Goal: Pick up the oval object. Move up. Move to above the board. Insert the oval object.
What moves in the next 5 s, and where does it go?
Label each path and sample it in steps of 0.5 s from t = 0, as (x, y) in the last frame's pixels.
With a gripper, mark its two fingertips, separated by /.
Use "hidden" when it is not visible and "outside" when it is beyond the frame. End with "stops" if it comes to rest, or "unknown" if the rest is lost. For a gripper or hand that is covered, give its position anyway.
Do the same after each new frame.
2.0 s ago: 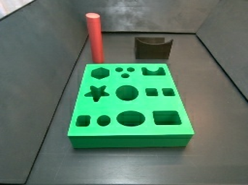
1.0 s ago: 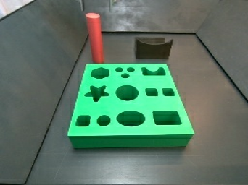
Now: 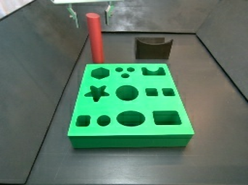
red oval peg: (96, 39) (96, 39) (96, 39) (95, 33) (94, 28) (92, 22) (90, 7) (89, 0) (91, 0) (97, 0) (103, 0)
gripper: (107, 25)/(81, 27) (108, 32)/(83, 36) (102, 35)/(91, 37) (100, 36)/(89, 38) (100, 30)/(89, 32) (98, 18)/(86, 20) outside outside outside outside outside

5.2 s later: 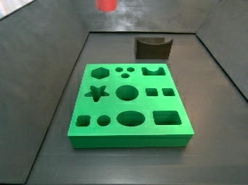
red oval peg: (105, 0) (108, 0) (108, 0) (106, 0) (106, 0) (103, 0) (105, 0) (114, 0) (121, 15) (127, 32) (133, 43)
gripper: outside outside outside outside outside outside outside outside (122, 7)/(128, 0) (130, 40)/(133, 29) (141, 53)/(139, 42)

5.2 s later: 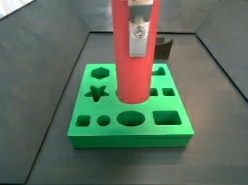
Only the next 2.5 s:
red oval peg: (135, 47) (133, 58) (135, 65) (139, 76) (136, 80) (134, 86)
gripper: (139, 54)/(137, 43) (136, 68)/(134, 56) (139, 72)/(136, 58) (146, 84)/(142, 70) (140, 87)/(137, 72) (139, 97)/(137, 82)

